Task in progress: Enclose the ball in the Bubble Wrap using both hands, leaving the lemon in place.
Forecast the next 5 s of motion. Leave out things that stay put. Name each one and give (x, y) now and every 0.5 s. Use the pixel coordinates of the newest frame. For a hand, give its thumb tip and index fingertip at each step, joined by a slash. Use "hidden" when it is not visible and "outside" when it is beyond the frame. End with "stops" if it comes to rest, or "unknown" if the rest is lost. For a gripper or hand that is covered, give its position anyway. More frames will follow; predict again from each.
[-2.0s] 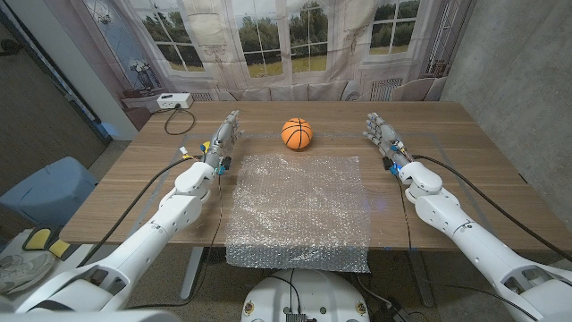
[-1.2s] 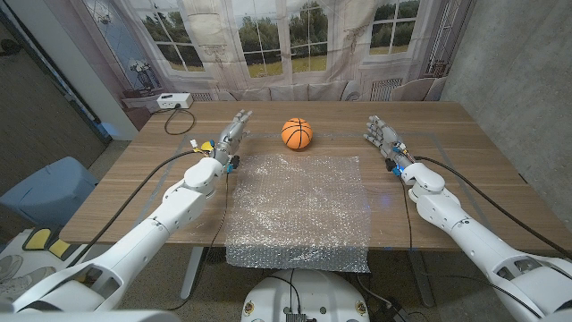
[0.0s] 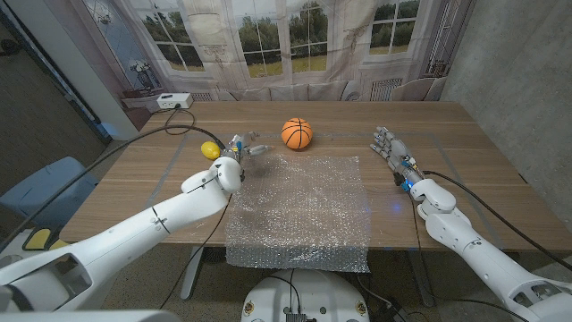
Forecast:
clear bubble wrap sheet: (299, 211) (299, 211) (299, 211) (298, 211) (296, 210) (295, 209) (294, 209) (293, 209) (285, 207) (272, 203) (260, 199)
left robot hand: (271, 148)/(257, 134) (265, 158)/(250, 143) (256, 164)/(238, 147) (249, 163)/(233, 147) (247, 160)/(235, 146) (247, 159)/(237, 145) (249, 157)/(240, 143) (249, 162)/(240, 152) stops
right robot hand: (375, 135)/(380, 127) (376, 136)/(381, 129) (378, 137)/(382, 129) (379, 136)/(384, 129) (382, 136)/(386, 129) (384, 137)/(389, 130) (387, 138)/(391, 131) (389, 140)/(394, 133) stops

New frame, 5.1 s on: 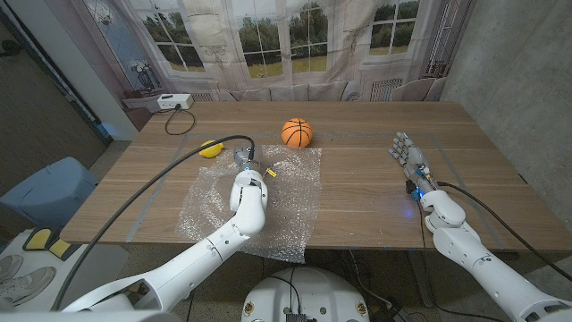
clear bubble wrap sheet: (257, 199) (267, 188) (275, 166) (278, 147) (279, 143) (279, 145) (284, 149) (286, 152) (287, 156) stops
left robot hand: (246, 162)/(239, 156) (252, 151)/(245, 145) (256, 127)/(249, 120) (258, 105)/(252, 97) (259, 103)/(251, 94) (257, 105)/(248, 97) (258, 108)/(248, 99) (270, 114)/(259, 100) (289, 123)/(279, 100) (300, 131)/(296, 103) (302, 140)/(299, 112)
right robot hand: (394, 140)/(399, 133) (394, 138)/(398, 131) (393, 136)/(398, 129) (393, 137)/(398, 130) (395, 138)/(400, 130) (397, 137)/(401, 130) (397, 136)/(401, 129) (398, 136)/(403, 129) (401, 135)/(406, 129) (405, 135)/(410, 129) (407, 136)/(412, 130)

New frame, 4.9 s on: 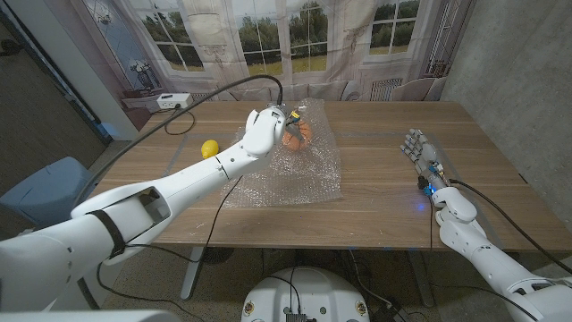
clear bubble wrap sheet: (287, 158) (286, 159) (284, 157) (282, 157) (281, 156) (288, 151) (302, 135) (316, 119) (331, 101) (332, 87) (311, 70)
small orange basketball: (296, 135) (296, 135) (295, 135) (295, 136) (295, 137) (297, 129) (305, 109) (312, 89) (317, 74) (311, 63) (298, 54)
left robot hand: (303, 139)/(299, 111) (301, 144)/(300, 116) (300, 148)/(299, 117) (298, 149)/(299, 119) (297, 150)/(299, 120) (299, 143)/(300, 112) (308, 122)/(304, 90) (316, 104)/(305, 71) (321, 89)/(305, 56) (322, 74)/(290, 49) (308, 63)/(276, 44)
right robot hand: (407, 136)/(412, 130) (408, 136)/(413, 130) (407, 136)/(413, 130) (407, 135)/(412, 129) (406, 134)/(411, 128) (404, 133)/(409, 127) (402, 134)/(407, 127) (401, 134)/(403, 127) (400, 132)/(397, 128) (392, 124)/(382, 127) (379, 119)/(364, 128)

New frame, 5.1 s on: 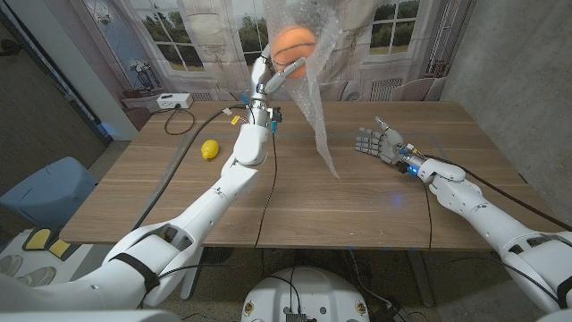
clear bubble wrap sheet: (306, 65) (291, 67) (287, 78) (287, 87) (290, 91) (296, 96) (299, 102) (298, 120) (296, 125) (300, 132) (300, 143)
small orange basketball: (294, 51) (285, 56) (282, 68) (282, 76) (285, 76) (291, 70) (293, 76) (286, 89) (282, 96) (288, 105) (291, 119)
left robot hand: (304, 60)/(272, 43) (292, 64)/(264, 48) (288, 74)/(261, 62) (288, 82)/(263, 71) (288, 84)/(266, 71) (290, 82)/(271, 66) (291, 89)/(273, 72) (285, 99)/(266, 84) (282, 106)/(265, 89) (286, 113)/(271, 96) (286, 124)/(276, 107)
right robot hand: (376, 117)/(359, 129) (363, 117)/(341, 134) (356, 113)/(331, 134) (352, 110)/(326, 133) (348, 110)/(323, 132) (341, 114)/(321, 137) (339, 110)/(318, 133) (342, 108)/(316, 131) (328, 126)/(313, 135) (322, 133)/(307, 142) (320, 139)/(305, 147)

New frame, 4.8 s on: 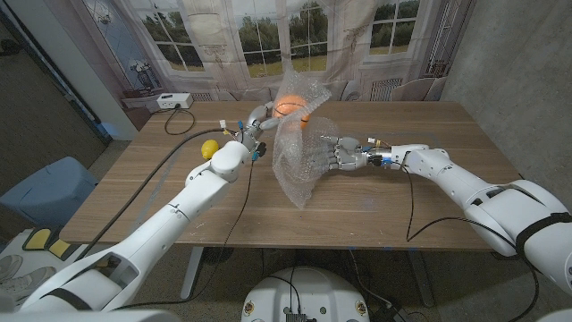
clear bubble wrap sheet: (301, 139) (299, 150) (295, 160) (291, 170) (286, 177) (282, 176) (284, 172) (285, 171) (287, 169) stops
small orange basketball: (290, 113) (292, 128) (291, 139) (289, 150) (288, 158) (285, 157) (281, 154) (282, 151) (283, 148) stops
left robot hand: (286, 119)/(274, 102) (287, 131)/(278, 115) (287, 141)/(279, 124) (288, 151)/(279, 132) (288, 159)/(280, 139) (284, 162)/(277, 141) (280, 160)/(273, 140) (282, 154)/(274, 133) (284, 146)/(276, 125) (286, 138)/(278, 116) (292, 125)/(281, 103)
right robot hand: (321, 137)/(306, 146) (319, 141)/(305, 148) (318, 140)/(304, 147) (318, 139)/(304, 147) (318, 137)/(304, 145) (325, 126)/(308, 136) (328, 117)/(314, 128) (332, 111)/(316, 123) (335, 105)/(317, 117) (339, 100)/(319, 112) (340, 93)/(329, 100)

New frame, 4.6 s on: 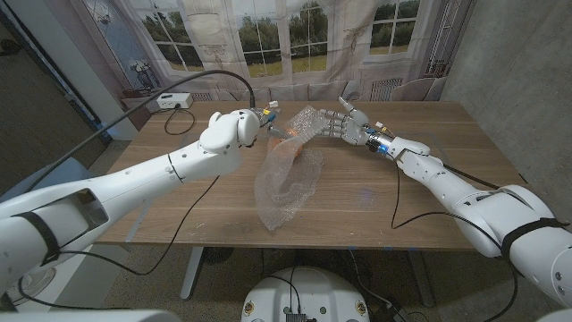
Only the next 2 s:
left robot hand: (287, 137)/(279, 115) (293, 122)/(281, 100) (298, 108)/(283, 86) (298, 93)/(282, 73) (274, 75)/(267, 64)
right robot hand: (340, 98)/(319, 111) (340, 91)/(332, 97) (340, 84)/(344, 84) (341, 77)/(355, 72) (346, 69)/(359, 65)

